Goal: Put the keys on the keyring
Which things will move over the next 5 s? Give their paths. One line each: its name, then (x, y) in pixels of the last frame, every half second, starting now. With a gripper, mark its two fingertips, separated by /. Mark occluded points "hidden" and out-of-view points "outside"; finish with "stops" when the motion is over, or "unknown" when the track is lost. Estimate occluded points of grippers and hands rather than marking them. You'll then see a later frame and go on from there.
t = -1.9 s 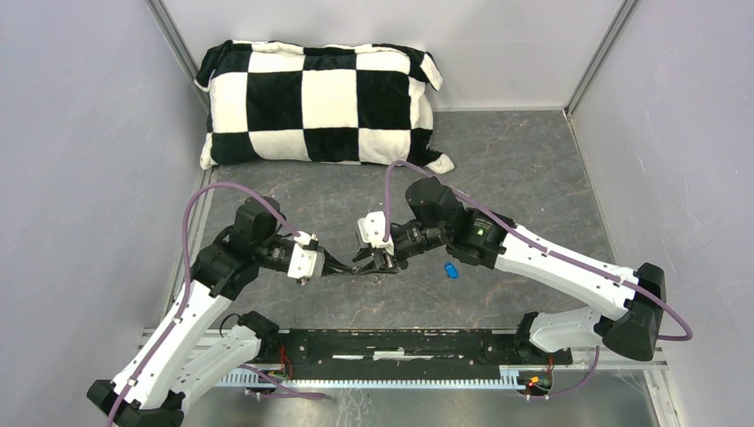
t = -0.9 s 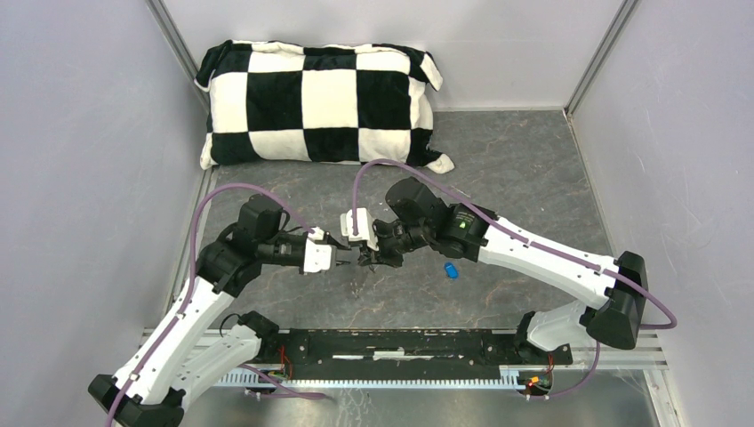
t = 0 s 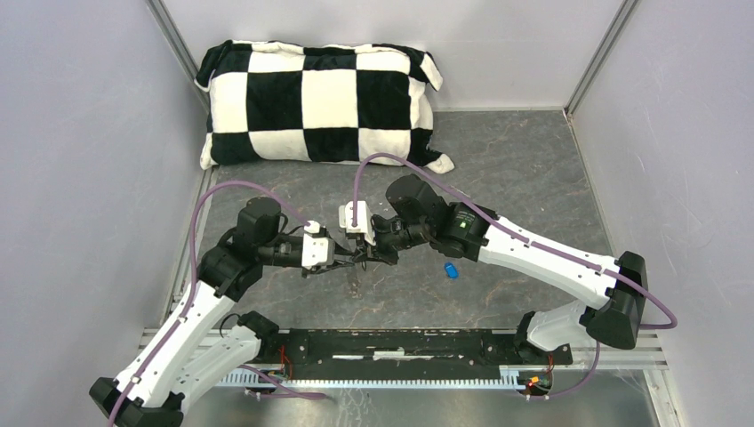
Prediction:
metal keyring plate with small rings: (353, 274) (360, 272) (365, 269) (364, 261) (364, 265) (364, 266) (368, 267) (368, 269) (365, 266) stops
small key with dark head: (363, 264) (364, 259) (366, 254) (368, 249) (365, 251) (368, 260) stops
robot's left gripper: (355, 257)/(354, 263) (355, 259)/(355, 259) (356, 251)/(356, 251) stops
robot's right gripper: (353, 258)/(353, 258) (354, 259)/(354, 259) (360, 245)/(365, 221) (369, 255)/(376, 232) (366, 246)/(373, 227) (378, 248)/(385, 225) (375, 257)/(379, 228) (374, 262)/(374, 234) (367, 261)/(366, 248) (367, 257)/(367, 250) (371, 261)/(371, 254)

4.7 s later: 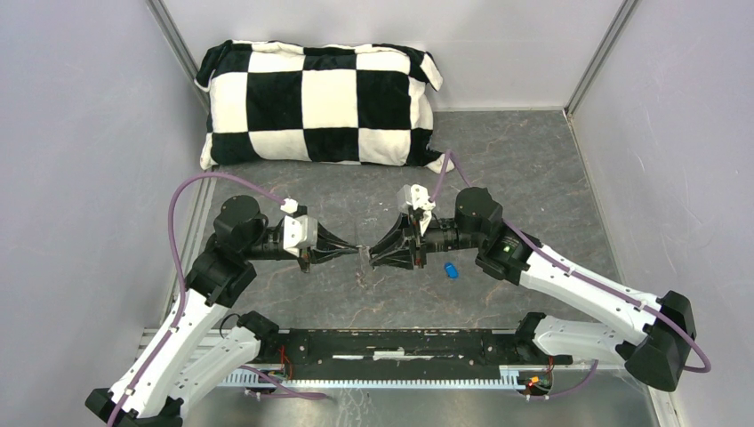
metal keyring plate with small rings: (363, 264) (362, 267) (362, 272) (362, 270) (362, 270) (370, 271) (374, 263) (366, 272) (365, 274) (372, 255) (376, 232)
small key with dark head: (370, 257) (370, 259) (368, 259) (366, 259) (368, 263) (373, 262) (379, 256) (373, 257) (373, 256) (377, 249) (382, 227)
robot's left gripper: (359, 249)/(359, 249) (358, 251)/(358, 251) (358, 252)/(358, 252) (359, 252)/(359, 252) (358, 254)/(358, 254) (359, 243)/(359, 259) (362, 242)/(362, 256) (365, 246)/(364, 248) (364, 248)/(364, 248) (366, 243)/(366, 243) (373, 220)/(373, 220)
robot's right gripper: (370, 259)/(370, 252) (372, 262)/(371, 256) (371, 258)/(369, 233) (364, 254)/(362, 239) (360, 251)/(360, 251) (365, 250)/(365, 250) (370, 248)/(370, 248) (364, 247)/(364, 247) (365, 248)/(365, 248) (379, 236)/(382, 218) (379, 237)/(383, 216)

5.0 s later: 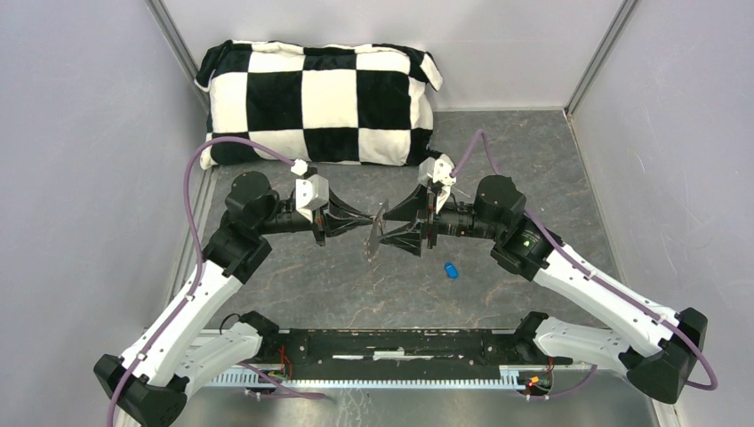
metal keyring plate with small rings: (376, 231) (374, 235) (375, 237) (376, 238) (378, 239) (363, 240) (366, 244) (380, 256) (375, 258) (369, 264) (371, 265)
small key with dark head: (382, 226) (381, 222) (381, 223) (381, 226) (381, 229) (376, 234) (377, 236) (380, 243) (379, 249) (377, 253) (375, 255)
robot's left gripper: (373, 220)/(373, 220) (374, 215)/(374, 215) (373, 214)/(373, 214) (372, 215)/(372, 215) (372, 220)/(372, 220) (371, 222)/(371, 222) (371, 225)/(371, 225) (370, 229)/(370, 230) (369, 229)/(369, 241) (367, 239)/(367, 243) (362, 244)/(359, 259)
robot's right gripper: (379, 237)/(383, 216) (377, 224)/(382, 208) (378, 215)/(378, 215) (379, 231)/(381, 221) (377, 221)/(377, 218) (375, 231)/(376, 219) (373, 227)/(373, 216) (373, 227)/(373, 227) (376, 237)/(376, 237) (368, 241)/(368, 241) (368, 241)/(368, 241)

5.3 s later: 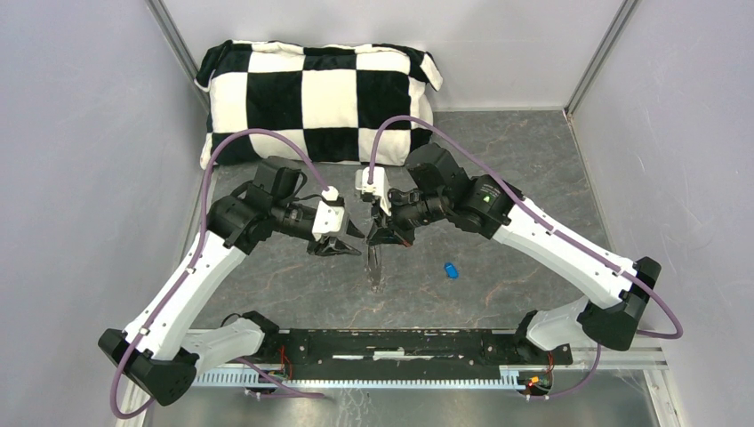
metal keyring plate with small rings: (373, 262) (372, 265) (367, 265) (375, 256) (379, 240) (379, 228) (375, 239) (375, 243) (375, 244) (376, 247) (378, 249)
small key with dark head: (375, 254) (375, 256) (374, 260) (382, 248) (385, 224) (384, 214) (386, 213) (383, 224) (382, 230) stops
robot's left gripper: (365, 239)/(362, 253) (366, 242)/(366, 242) (365, 248)/(365, 248) (371, 239)/(371, 239) (377, 212)/(377, 212) (377, 206)/(377, 206) (375, 207)/(375, 207) (376, 210)/(376, 210) (376, 224)/(376, 224) stops
robot's right gripper: (368, 241)/(368, 241) (367, 241)/(367, 241) (366, 246)/(366, 244) (386, 233)/(392, 209) (386, 235)/(393, 207) (379, 223)/(386, 201) (385, 216)/(388, 207) (384, 226)/(386, 217) (379, 236)/(380, 227) (379, 233)/(380, 224) (383, 240)/(384, 230)

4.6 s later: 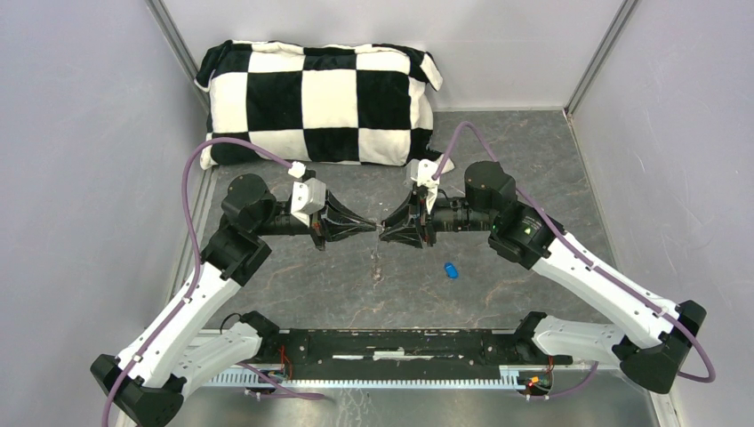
metal keyring plate with small rings: (377, 248) (378, 250) (381, 245) (381, 250) (378, 250) (376, 256) (375, 260) (374, 251) (381, 235) stops
small key with dark head: (382, 232) (383, 236) (384, 238) (386, 241) (385, 242) (382, 247) (381, 250) (381, 242) (389, 217) (391, 208) (390, 215)
robot's left gripper: (376, 227)/(376, 227) (376, 225)/(376, 225) (376, 225)/(376, 225) (376, 227)/(376, 227) (374, 230)/(374, 238) (375, 234)/(375, 240) (372, 240)/(372, 241) (373, 235)/(373, 235) (379, 212)/(379, 212) (383, 201)/(383, 201) (381, 211)/(381, 211)
robot's right gripper: (381, 233)/(382, 224) (384, 246)/(385, 223) (381, 230)/(383, 204) (378, 224)/(378, 224) (379, 228)/(379, 228) (375, 233)/(375, 233) (371, 238)/(371, 238) (372, 240)/(373, 222) (398, 226)/(410, 192) (385, 219)/(394, 189) (393, 220)/(401, 194)

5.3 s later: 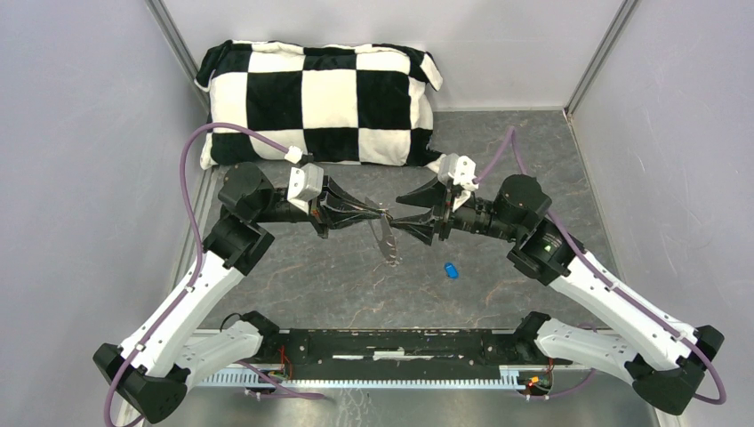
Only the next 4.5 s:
metal keyring plate with small rings: (383, 235) (383, 236) (385, 240) (377, 254) (367, 261) (371, 258) (378, 255) stops
small key with dark head: (390, 219) (389, 217) (390, 219) (389, 229) (388, 237) (384, 244) (379, 246) (383, 245) stops
robot's left gripper: (381, 213)/(381, 213) (381, 213)/(381, 213) (381, 217)/(381, 217) (381, 224)/(381, 224) (379, 228)/(379, 228) (378, 231)/(378, 231) (380, 229)/(380, 229) stops
robot's right gripper: (390, 220)/(396, 199) (381, 216)/(382, 212) (387, 223)/(387, 223) (383, 233)/(383, 233) (385, 240)/(385, 240) (384, 248)/(384, 248) (379, 248)/(379, 248) (384, 244)/(384, 244) stops

